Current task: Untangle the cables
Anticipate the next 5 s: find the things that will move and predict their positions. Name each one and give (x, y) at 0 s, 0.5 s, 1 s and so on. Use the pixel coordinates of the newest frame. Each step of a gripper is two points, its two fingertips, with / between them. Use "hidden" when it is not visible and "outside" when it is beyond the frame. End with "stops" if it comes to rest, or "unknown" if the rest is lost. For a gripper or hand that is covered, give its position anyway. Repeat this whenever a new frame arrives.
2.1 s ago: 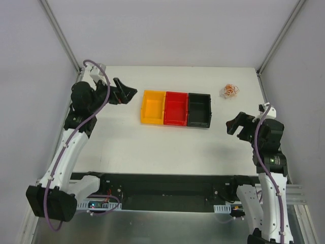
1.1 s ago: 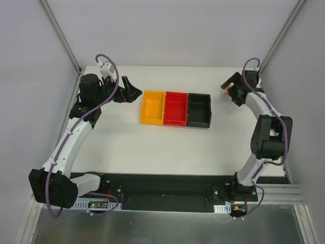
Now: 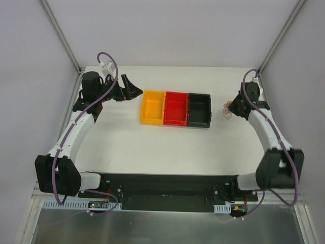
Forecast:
white cable: (229, 110) (196, 133) (183, 147) (183, 147) (184, 147) (184, 148) (183, 151) (183, 149) (182, 146) (183, 150) (185, 134)
orange cable: (229, 108) (197, 131) (182, 145) (182, 145) (183, 145) (182, 147) (181, 154) (180, 153) (179, 150) (180, 158) (174, 154)
yellow cable: (229, 109) (197, 131) (183, 145) (183, 145) (183, 145) (183, 148) (181, 154) (180, 153) (179, 150) (180, 157) (173, 154)
robot's left gripper: (131, 91)/(142, 90) (151, 102)/(159, 102) (169, 118)/(175, 120) (175, 129)/(179, 132) (175, 132)/(181, 135) (174, 136)/(186, 141) (176, 140)/(189, 145) (175, 138)/(185, 142) (171, 136)/(180, 139) (171, 134)/(184, 140) (171, 131)/(185, 132)
robot's right gripper: (230, 109)/(230, 109) (195, 133)/(195, 133) (188, 144)/(196, 143) (191, 146)/(193, 146) (192, 144)/(195, 145) (189, 141)/(189, 141) (186, 140)/(186, 140) (185, 138)/(185, 138) (185, 137)/(185, 137) (183, 138)/(183, 138) (183, 124)/(183, 124)

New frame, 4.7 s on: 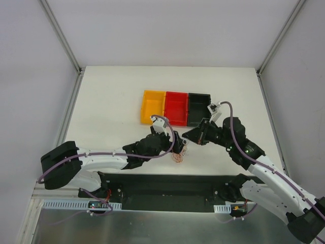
white cable: (182, 148) (188, 122) (198, 111) (204, 108) (209, 96) (216, 81) (223, 74) (236, 82) (224, 79) (212, 82) (221, 66)
orange cable: (178, 156) (170, 152) (171, 161) (177, 171) (179, 167) (173, 153) (166, 141) (162, 140) (160, 144) (160, 146) (160, 146)
yellow cable: (178, 156) (169, 153) (168, 165) (173, 176) (174, 175) (172, 159) (169, 144) (166, 141) (166, 144) (166, 148) (166, 148)
robot's left gripper: (170, 136)/(185, 140) (165, 136)/(178, 136) (151, 145)/(164, 144) (160, 142)/(173, 146) (191, 150)/(201, 161) (166, 133)/(180, 136) (157, 135)/(165, 136) (154, 136)/(165, 137) (159, 136)/(171, 141) stops
robot's right gripper: (182, 135)/(182, 135) (189, 105)/(189, 105) (207, 92)/(207, 92) (224, 86)/(224, 86) (213, 74)/(213, 74) (255, 48)/(255, 48) (257, 27)/(257, 27) (279, 24)/(279, 24) (241, 46)/(241, 46) (230, 39)/(230, 39) (243, 19)/(243, 19)

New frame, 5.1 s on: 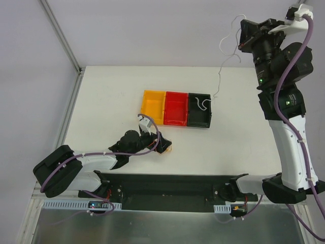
white cable: (223, 64) (223, 71) (228, 63) (232, 55) (233, 55) (227, 61) (213, 77) (203, 105) (199, 110) stops
robot's right gripper: (244, 19)/(244, 19) (235, 29)/(235, 29) (241, 19)/(241, 19) (251, 7)/(251, 7) (255, 5)/(255, 5) (248, 11)/(248, 11) (226, 39)/(226, 39) (211, 95)/(211, 95) (206, 92)/(206, 92) (205, 102)/(205, 102) (199, 104)/(201, 104)

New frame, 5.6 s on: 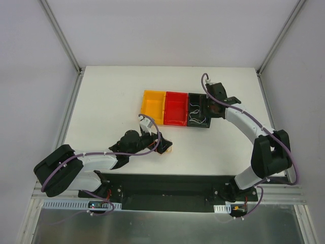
yellow cable: (166, 148) (166, 148) (166, 148) (166, 148) (166, 148) (166, 148) (166, 148) (166, 146) (165, 146) (167, 145) (171, 144)
robot's left gripper: (160, 135)/(171, 142) (160, 135)/(171, 142) (160, 135)/(171, 142) (160, 135)/(171, 142) (160, 135)/(171, 142) (160, 135)/(171, 142) (160, 129)/(173, 134) (146, 137)/(158, 140) (146, 146)/(160, 148) (157, 145)/(162, 146) (158, 143)/(158, 143)
robot's right gripper: (200, 115)/(208, 115) (196, 121)/(201, 122) (200, 119)/(201, 119) (198, 109)/(201, 109) (202, 112)/(207, 112) (202, 101)/(202, 101) (197, 110)/(207, 109) (180, 140)/(189, 137) (168, 145)/(172, 144) (172, 148)/(172, 148) (196, 138)/(196, 138)

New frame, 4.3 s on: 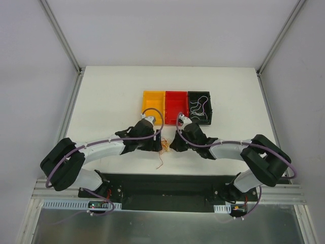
orange cable: (162, 148) (163, 146) (163, 147) (161, 149) (163, 152) (167, 151) (168, 152) (165, 157) (163, 159) (163, 158) (168, 151)
yellow cable: (165, 145) (170, 144) (169, 146) (165, 150) (166, 153) (170, 153) (172, 153) (169, 157) (168, 159) (167, 158) (169, 148)
robot's left gripper: (150, 146)/(161, 147) (158, 146)/(158, 146) (146, 147)/(146, 147) (153, 149)/(153, 149) (160, 150)/(160, 150) (159, 149)/(164, 151) (157, 148)/(163, 152) (160, 150)/(163, 151) (163, 151)/(163, 151) (163, 150)/(163, 150) (160, 137)/(160, 137)
robot's right gripper: (170, 146)/(170, 146) (183, 144)/(183, 144) (211, 140)/(211, 140) (186, 149)/(191, 147) (164, 144)/(166, 143) (172, 142)/(172, 142) (170, 146)/(170, 146) (166, 151)/(166, 151) (165, 151)/(165, 151) (164, 154)/(167, 152) (170, 150)/(179, 148)

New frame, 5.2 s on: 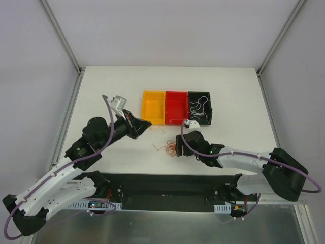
orange cable: (170, 148) (181, 145) (185, 144) (185, 144) (182, 143) (176, 142) (179, 144) (181, 145) (180, 149) (179, 152) (187, 151)
yellow cable: (170, 143) (184, 145) (187, 145) (187, 145) (184, 145) (178, 143) (180, 144) (182, 146) (181, 149) (179, 153) (189, 154)
robot's left gripper: (150, 121)/(150, 121) (146, 102)/(146, 102) (153, 103)/(153, 103) (145, 103)/(158, 104) (144, 135)/(154, 136) (161, 145)/(169, 145) (175, 139)/(181, 140) (179, 144)/(180, 144) (181, 145)/(181, 145) (181, 143)/(181, 143) (190, 142)/(190, 142)
robot's right gripper: (175, 148)/(187, 146) (187, 145)/(201, 145) (192, 145)/(205, 145) (191, 145)/(204, 145) (185, 151)/(194, 149) (177, 152)/(182, 150) (187, 145)/(193, 144) (189, 147)/(194, 146) (185, 151)/(193, 149) (181, 147)/(190, 145) (179, 145)/(189, 143)

